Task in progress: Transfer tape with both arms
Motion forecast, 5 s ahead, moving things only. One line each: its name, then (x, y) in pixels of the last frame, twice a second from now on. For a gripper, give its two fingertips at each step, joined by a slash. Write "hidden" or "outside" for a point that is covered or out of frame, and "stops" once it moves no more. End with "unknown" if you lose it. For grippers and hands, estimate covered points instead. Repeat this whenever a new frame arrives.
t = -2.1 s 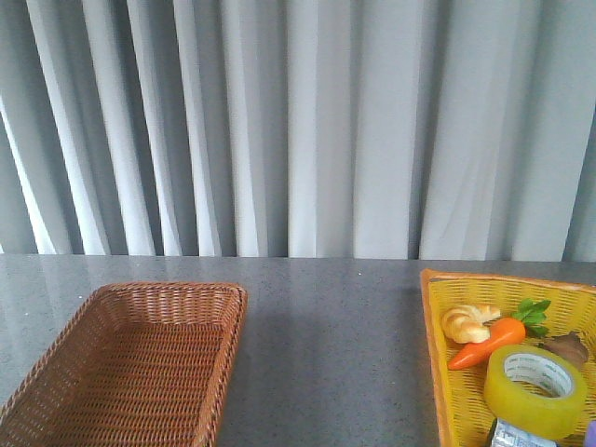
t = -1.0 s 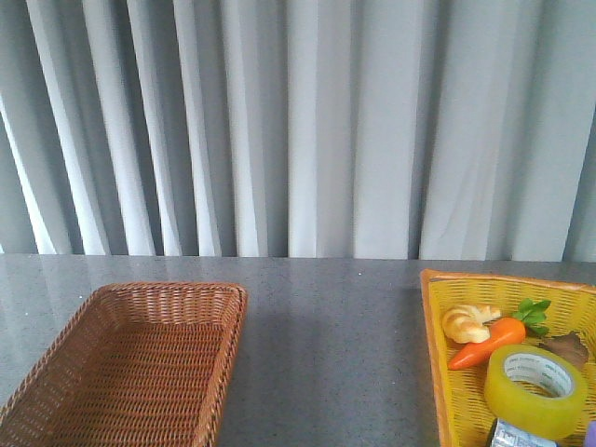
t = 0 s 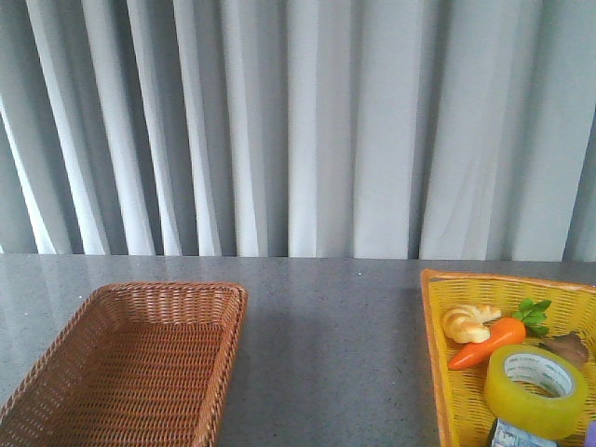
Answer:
yellow tape roll: (535, 391) (535, 391) (535, 391) (535, 391) (535, 391) (535, 391) (538, 392) (512, 338) (379, 296) (347, 375) (348, 394)
robot's left gripper: outside outside outside outside/(59, 256) (6, 291)/(58, 292) (5, 296)/(57, 297) (4, 299)/(56, 300) (3, 304)/(55, 305) stops
robot's right gripper: outside outside outside (576, 301)/outside (544, 345)/outside (560, 380)/outside (569, 400)/(588, 401) (560, 337)/(578, 337) (376, 280)/(391, 275) (364, 364)/(377, 358) (359, 374)/(379, 364)

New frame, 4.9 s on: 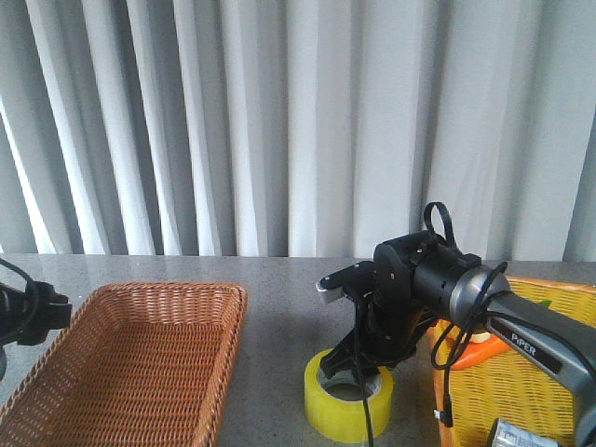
yellow tape roll: (348, 394) (349, 392) (349, 392) (349, 392) (349, 392) (349, 392) (343, 385) (273, 254) (203, 320) (144, 378) (143, 377)
robot's left gripper: (3, 307)/(54, 308) (6, 306)/(57, 308) (84, 263)/(130, 272) (252, 236)/(291, 249) (299, 339)/(334, 351) (302, 368)/(329, 377) (313, 356)/(326, 360) (239, 227)/(252, 231) (107, 262)/(122, 265) (117, 351)/(130, 354) (109, 362)/(137, 369)
robot's right gripper: (359, 379)/(378, 370) (409, 235)/(429, 230) outside outside stops

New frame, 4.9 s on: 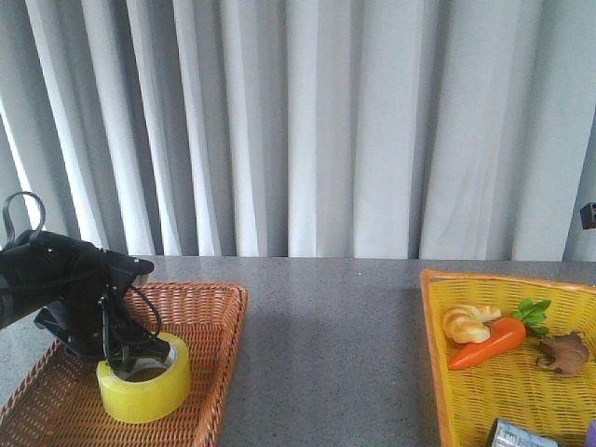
robot's left gripper: (113, 359)/(133, 364) (112, 290)/(149, 296) (81, 162)/(85, 163) (77, 171)/(77, 171) (72, 187)/(72, 187) outside outside outside outside stops

